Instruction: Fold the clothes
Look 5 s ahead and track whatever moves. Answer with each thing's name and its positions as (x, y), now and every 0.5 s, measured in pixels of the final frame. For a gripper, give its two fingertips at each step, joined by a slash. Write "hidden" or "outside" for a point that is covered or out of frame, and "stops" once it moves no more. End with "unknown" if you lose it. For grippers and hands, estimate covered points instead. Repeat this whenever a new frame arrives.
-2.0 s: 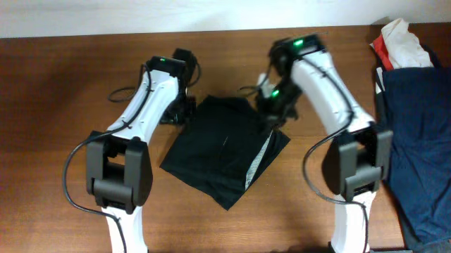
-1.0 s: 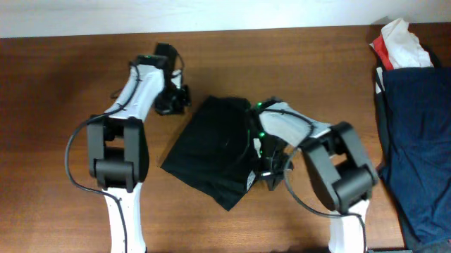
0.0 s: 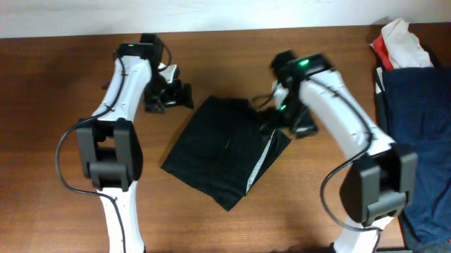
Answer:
folded black shorts: (225, 150) (225, 150) (225, 150) (209, 129) (68, 105) (74, 84) (80, 74) (86, 67) (90, 63) stops
robot's left gripper: (166, 110)/(193, 105) (191, 130)/(210, 132) (180, 129)/(197, 130) (177, 117)/(177, 117) (42, 131)/(42, 128) (76, 101)/(75, 98) (70, 92)/(68, 87) (94, 85)/(87, 61) (69, 94)/(69, 91) (86, 81)/(86, 81) (48, 66)/(58, 54)
robot's right gripper: (264, 139)/(296, 137) (318, 119)/(350, 132) (318, 121)/(350, 133) (318, 121)/(350, 133) (318, 123)/(351, 136) (314, 126)/(347, 140) (314, 125)/(346, 139) (314, 125)/(346, 139) (314, 125)/(346, 139) (314, 125)/(346, 140) (314, 131)/(347, 146)

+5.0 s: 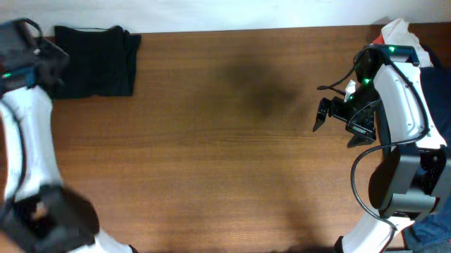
robot's left gripper: (48, 66)/(58, 54) (57, 116)/(84, 86) (57, 116)/(84, 86) (57, 117)/(84, 86) (57, 116)/(84, 86) (57, 116)/(84, 86) (57, 116)/(84, 86) (72, 116)/(102, 89) (96, 151)/(127, 136) (111, 162)/(148, 159) (117, 160)/(154, 161)
robot's right gripper: (314, 131)/(347, 146) (298, 163)/(341, 154) (303, 152)/(347, 145) (344, 151)/(385, 157) (330, 144)/(366, 145) (319, 151)/(352, 152) stops

